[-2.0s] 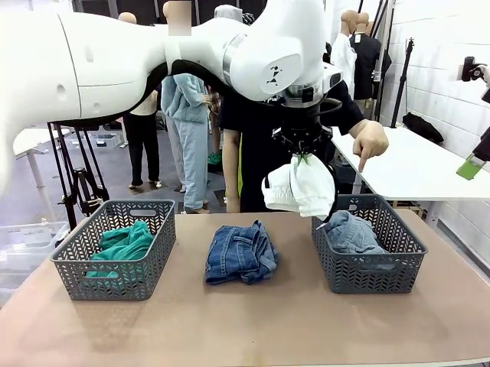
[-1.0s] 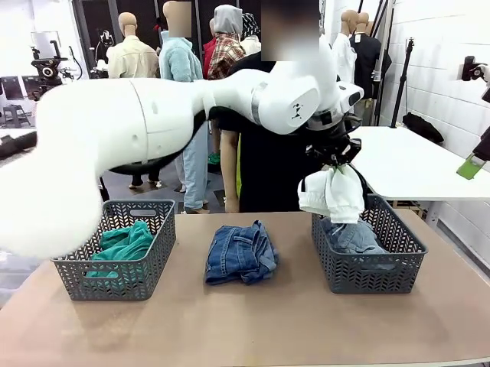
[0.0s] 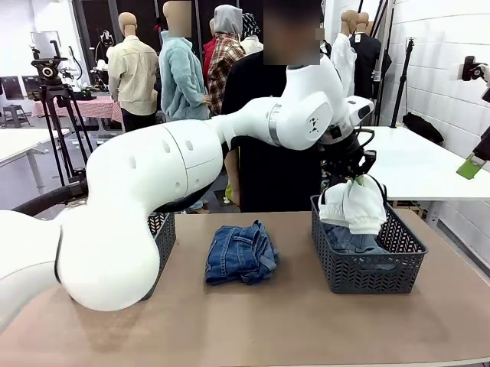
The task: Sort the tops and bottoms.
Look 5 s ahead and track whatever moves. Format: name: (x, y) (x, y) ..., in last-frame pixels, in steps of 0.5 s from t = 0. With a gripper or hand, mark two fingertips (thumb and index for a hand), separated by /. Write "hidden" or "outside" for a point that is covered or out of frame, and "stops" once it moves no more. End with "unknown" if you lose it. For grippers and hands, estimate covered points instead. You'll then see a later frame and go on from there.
white shorts: (353, 205) (351, 226) stops
robot's left gripper: (360, 184)/(357, 185) (353, 209)/(351, 210) (349, 226)/(347, 226) (361, 220)/(345, 219) (379, 198)/(348, 199) (381, 195)/(346, 196) (381, 196)/(346, 197) (381, 197)/(345, 197) (365, 198)/(325, 185) (327, 192)/(283, 180) (330, 182)/(284, 174)

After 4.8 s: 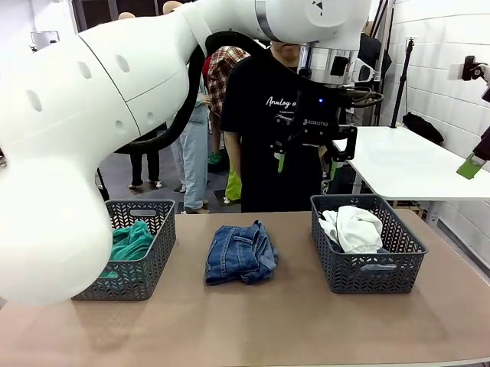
robot's left gripper: (331, 178)/(285, 171) (330, 186)/(284, 177) (291, 146)/(249, 141) (272, 106)/(230, 101) (275, 105)/(233, 102) (266, 118)/(225, 115) (240, 145)/(203, 144) (208, 194)/(168, 196) (121, 177)/(69, 188) (115, 171)/(62, 184) (125, 192)/(78, 200)

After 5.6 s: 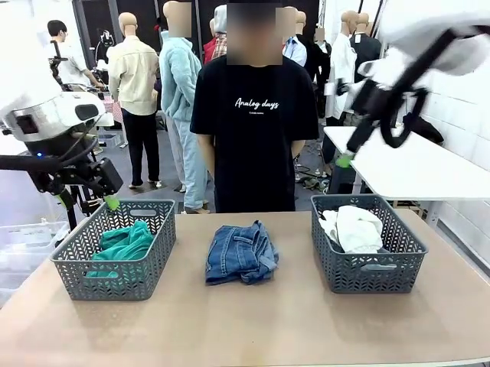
dark blue denim shorts: (241, 254) (241, 254) (241, 254) (241, 254) (241, 254) (241, 254) (241, 255) (240, 257) (240, 256) (249, 231) (240, 207)
robot's left gripper: (111, 208)/(71, 206) (113, 222)/(73, 219) stops
robot's right gripper: (341, 161)/(332, 167) (304, 178)/(296, 180) (304, 176)/(295, 179) (267, 197)/(255, 208) (259, 216)/(246, 230) (246, 223)/(235, 237) (248, 234)/(238, 247) (248, 241)/(243, 247) (245, 242)/(244, 243) (250, 193)/(249, 194) (236, 141)/(236, 143)

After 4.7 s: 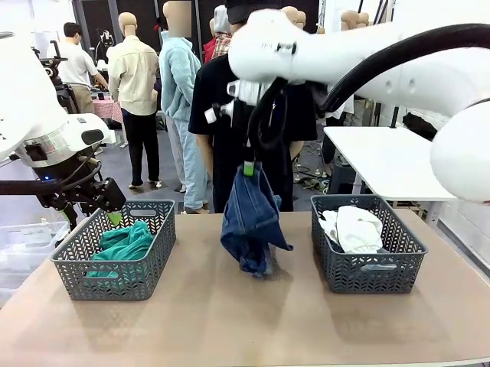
dark blue denim shorts: (252, 221) (233, 202) (230, 202) (232, 206) (231, 206) (231, 206) (231, 206) (236, 198) (245, 183) (253, 169) (298, 148)
hand on the right: outside outside outside outside outside outside (371, 146)/(373, 166) (370, 144)/(372, 164) (368, 141)/(371, 161) (367, 138)/(370, 158) (365, 136)/(369, 156)
robot's right gripper: (248, 168)/(247, 169) (234, 127)/(233, 128) (238, 114)/(237, 115) (236, 119)/(235, 120) (236, 118)/(235, 120) (236, 118)/(235, 120) (236, 118)/(235, 120) (236, 118)/(235, 120) (236, 119)/(235, 120) (258, 83)/(257, 85) (325, 27)/(323, 29)

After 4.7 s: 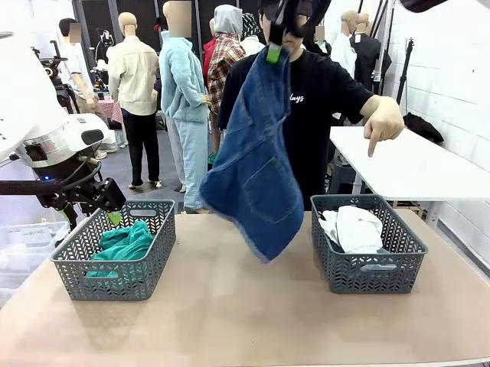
dark blue denim shorts: (256, 163) (325, 139) (309, 141) (338, 119) (354, 131) (362, 154) (370, 177) (369, 182) (364, 199) (363, 203) (362, 209)
robot's right gripper: (282, 52)/(281, 53) (337, 21)/(335, 22) (328, 27)/(326, 29) (359, 10)/(357, 12) (395, 29)/(392, 30) (393, 90)/(390, 91) (378, 116)/(375, 116) (378, 123)/(375, 123) (366, 171)/(363, 171) (364, 180)/(361, 180) (352, 193)/(349, 194)

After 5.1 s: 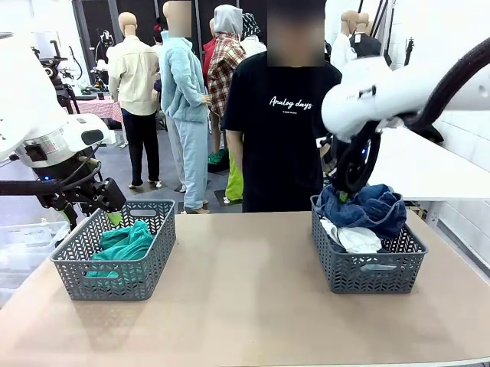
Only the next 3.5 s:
white shorts: (351, 235) (353, 241) stops
dark blue denim shorts: (362, 211) (364, 219) stops
robot's right gripper: (347, 199)/(344, 200) (351, 223)/(347, 224) (356, 235)/(353, 236) (356, 230)/(347, 232) (366, 208)/(341, 211) (373, 204)/(342, 206) stops

